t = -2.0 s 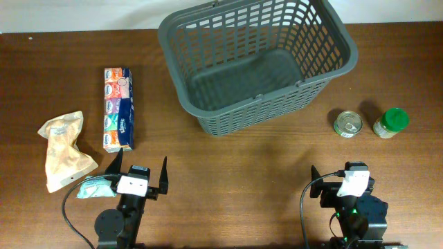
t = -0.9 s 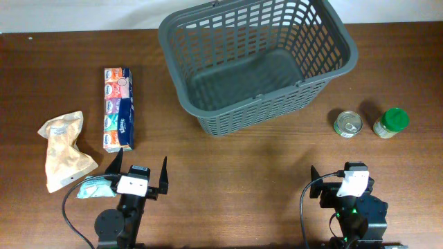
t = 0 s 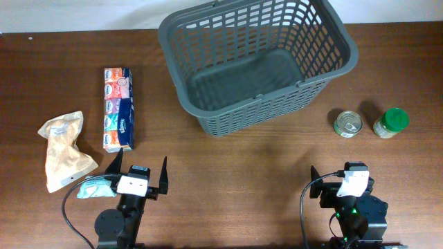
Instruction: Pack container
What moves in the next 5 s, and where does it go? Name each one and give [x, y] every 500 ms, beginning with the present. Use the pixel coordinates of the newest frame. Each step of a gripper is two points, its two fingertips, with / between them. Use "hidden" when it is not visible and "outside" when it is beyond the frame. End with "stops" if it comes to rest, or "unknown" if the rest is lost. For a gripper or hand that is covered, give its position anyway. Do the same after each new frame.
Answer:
robot's left gripper: [125, 150]/[163, 157] [125, 150]/[163, 157] [125, 150]/[163, 157] [125, 150]/[163, 157] [124, 150]/[162, 156] [160, 150]/[192, 175] [169, 157]/[197, 187] [152, 144]/[187, 176] [125, 135]/[162, 148] [136, 147]/[162, 128] [202, 126]/[238, 121]
robot's right gripper: [314, 168]/[350, 167] [314, 168]/[350, 167] [314, 168]/[350, 167] [314, 168]/[350, 167] [314, 161]/[351, 159] [300, 170]/[334, 157] [317, 164]/[359, 149] [350, 122]/[403, 110] [375, 90]/[433, 89] [374, 48]/[429, 54] [358, 42]/[411, 40]

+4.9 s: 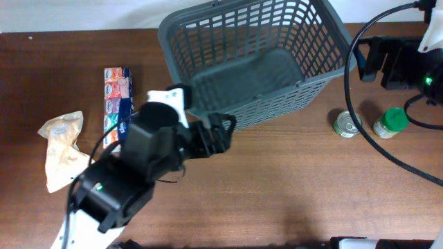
robot's left gripper: [196, 125]/[231, 118] [227, 137]/[269, 140] [233, 146]/[272, 150] [234, 150]/[272, 154] [240, 140]/[279, 148] [260, 142]/[260, 142] [264, 120]/[264, 120] [258, 114]/[258, 114] [256, 118]/[256, 118] [254, 118]/[254, 118] [244, 112]/[244, 112]
robot's right gripper: [356, 43]/[407, 41] [343, 29]/[391, 26] [333, 18]/[378, 11] [324, 18]/[366, 12] [318, 22]/[356, 15] [332, 24]/[333, 24] [331, 37]/[331, 37] [333, 42]/[333, 42] [335, 44]/[335, 44] [335, 47]/[335, 47] [335, 52]/[335, 52]

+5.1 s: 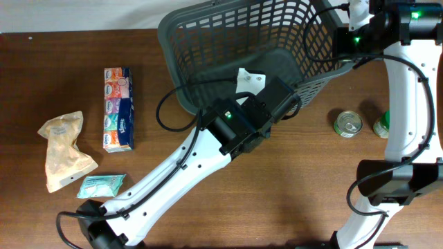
grey plastic basket: [257, 62] [254, 59] [254, 57] [257, 54] [259, 52] stops
robot's left gripper: [244, 112]/[244, 112] [233, 108]/[233, 108] [221, 105]/[221, 105] [217, 102]/[217, 102] [201, 97]/[201, 97] [200, 97]/[200, 97] [193, 98]/[203, 97] [188, 88]/[203, 88] [104, 92]/[159, 82] [70, 111]/[128, 101] [65, 118]/[124, 110]
robot's right gripper: [335, 52]/[335, 52] [335, 56]/[335, 56] [335, 57]/[335, 57] [333, 64]/[333, 64] [332, 67]/[332, 67] [332, 67]/[332, 67] [307, 59]/[339, 60] [300, 36]/[331, 36] [339, 22]/[385, 21] [425, 8]/outside [408, 15]/[408, 15]

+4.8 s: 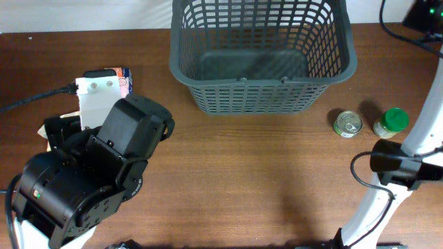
grey plastic basket: [262, 50] [262, 50] [262, 50] [260, 50] [253, 50] [245, 50] [237, 50] stops
robot's left gripper: [65, 117]/[124, 109] [65, 118]/[124, 110] [66, 116]/[125, 108] [66, 116]/[125, 108] [70, 114]/[128, 106] [82, 107]/[137, 103] [83, 107]/[138, 103] [72, 108]/[127, 99] [15, 129]/[65, 99] outside/[40, 107] [5, 139]/[49, 106]
robot's right gripper: [421, 14]/[421, 14] [384, 27]/[384, 27] [365, 26]/[365, 26] [345, 23]/[345, 23] [342, 21]/[342, 21] [335, 21]/[335, 21] [329, 16]/[357, 22] [373, 4]/[404, 17] [405, 19]/outside [407, 84]/outside [404, 72]/outside

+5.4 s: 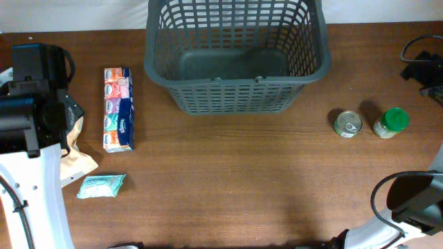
robot's right gripper: [408, 78]/[442, 102] [392, 94]/[423, 117] [388, 105]/[418, 127] [381, 108]/[411, 127] [387, 113]/[416, 134] [387, 113]/[416, 133] [382, 119]/[410, 139] [380, 119]/[408, 139] [377, 120]/[404, 140] stops

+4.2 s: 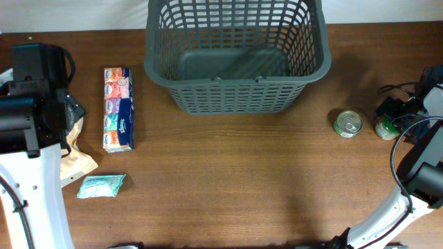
green-lidded jar: [392, 124] [392, 125] [392, 125] [394, 124] [396, 122] [406, 111] [433, 54] hidden hidden hidden hidden
robot's right gripper: [377, 120]/[403, 139] [377, 119]/[403, 139] [377, 119]/[404, 138] [385, 121]/[398, 131] [385, 121]/[397, 131] [394, 112]/[407, 121] [435, 46]/outside outside [279, 0]/[297, 2] [267, 46]/[282, 47] [266, 70]/[281, 71]

